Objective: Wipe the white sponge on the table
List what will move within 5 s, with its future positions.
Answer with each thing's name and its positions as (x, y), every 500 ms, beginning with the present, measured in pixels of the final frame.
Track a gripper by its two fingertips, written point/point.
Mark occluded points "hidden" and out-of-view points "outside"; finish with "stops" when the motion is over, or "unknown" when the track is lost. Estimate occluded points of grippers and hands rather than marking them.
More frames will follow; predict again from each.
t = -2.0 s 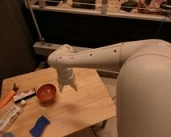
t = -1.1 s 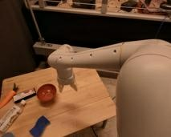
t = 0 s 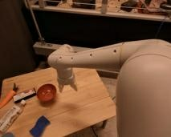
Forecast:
robot's right gripper: (60, 90)/(76, 88) (60, 90)/(76, 88) (60, 90)/(76, 88) (58, 92)/(75, 89) (43, 105)/(61, 98) (35, 116)/(52, 106) (35, 116)/(52, 106) (35, 116)/(52, 106) (31, 121)/(46, 106) (23, 134)/(33, 114) (21, 135)/(29, 116)

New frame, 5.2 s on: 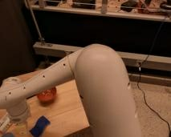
robot's right gripper: (21, 135)/(26, 116) (22, 135)/(16, 119) (24, 134)/(12, 120) (30, 132)/(13, 125) (34, 131)/(17, 123) (36, 131)/(20, 123) (39, 134)/(24, 127) (42, 135)/(28, 128) (42, 135)/(27, 129) stops

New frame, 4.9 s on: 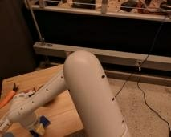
blue sponge: (40, 127) (40, 127) (39, 127) (39, 127) (39, 127) (38, 126) (37, 127) (35, 127) (31, 124) (30, 116) (35, 114)
robot's right gripper: (41, 135)/(26, 129) (41, 135)/(27, 129) (40, 135)/(27, 129) (40, 135)/(27, 129) (40, 134)/(27, 129) (37, 133)/(29, 130) (37, 134)/(29, 130) (34, 134)/(25, 132) (27, 130)/(18, 129) (31, 122)/(23, 120) (37, 119)/(30, 117)

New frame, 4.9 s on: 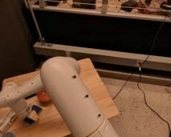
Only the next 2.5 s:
blue sponge: (33, 115) (43, 111) (48, 113) (49, 121) (44, 127) (35, 132)
robot's right gripper: (36, 120)/(28, 118) (46, 116)/(38, 113) (50, 118)/(43, 115) (49, 128)/(41, 126) (46, 134)/(37, 132) outside

